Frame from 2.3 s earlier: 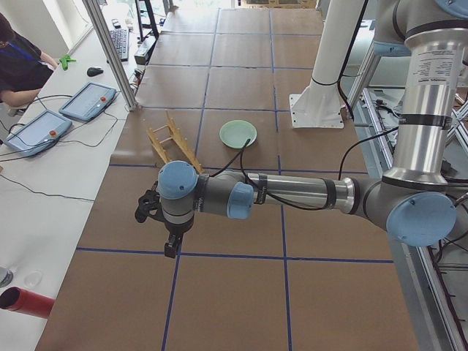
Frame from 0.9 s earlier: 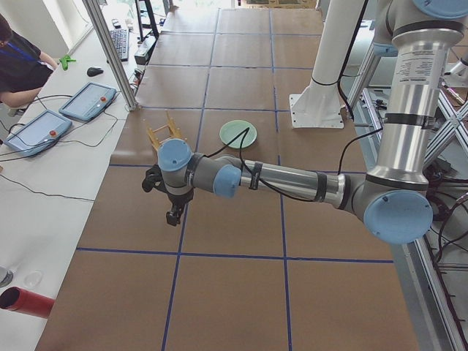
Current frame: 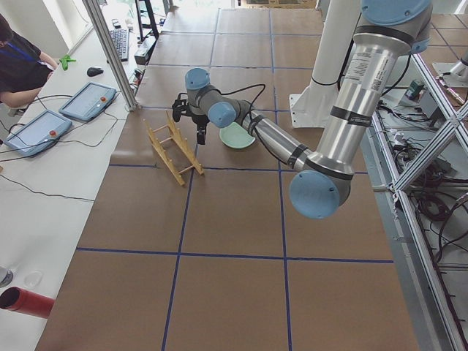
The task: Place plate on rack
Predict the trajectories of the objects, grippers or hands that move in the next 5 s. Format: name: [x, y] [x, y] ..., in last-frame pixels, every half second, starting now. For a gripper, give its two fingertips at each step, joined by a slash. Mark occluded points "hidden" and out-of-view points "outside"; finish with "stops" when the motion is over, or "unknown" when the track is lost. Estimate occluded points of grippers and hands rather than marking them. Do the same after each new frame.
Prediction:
light green plate: [238, 134] [238, 134] [238, 134] [238, 134] [238, 133] [238, 131] [223, 106] [205, 77] [188, 73] [172, 71] [162, 87]
robot's left gripper: [208, 138]/[209, 122] [224, 126]/[220, 114] [231, 123]/[225, 114] [232, 127]/[229, 121] [233, 127]/[232, 124] [234, 122]/[234, 122] [225, 94]/[225, 94] [204, 62]/[204, 61] [186, 48]/[186, 47] [165, 54]/[165, 54] [148, 76]/[148, 76]

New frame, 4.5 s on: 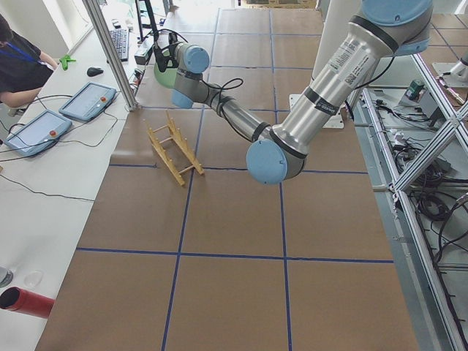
light green plate: [173, 70] [163, 86] [153, 101] [150, 109] [152, 112] [154, 114] [155, 116] [156, 118] stops
robot's left gripper: [167, 53]/[167, 52] [148, 75]/[148, 74] [147, 85]/[146, 85] [144, 89]/[144, 88] [144, 90]/[144, 89] [147, 93]/[147, 93] [152, 102]/[152, 101] [153, 105]/[153, 104] [156, 110]/[151, 98] [169, 123]/[164, 104] [176, 152]/[178, 134]

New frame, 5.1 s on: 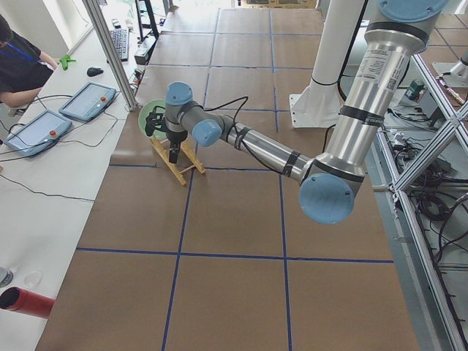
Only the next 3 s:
robot's left gripper: [173, 164]/[178, 146] [171, 216]/[180, 195] [190, 249]/[196, 224] [192, 254]/[199, 228] [189, 254]/[197, 228] stops

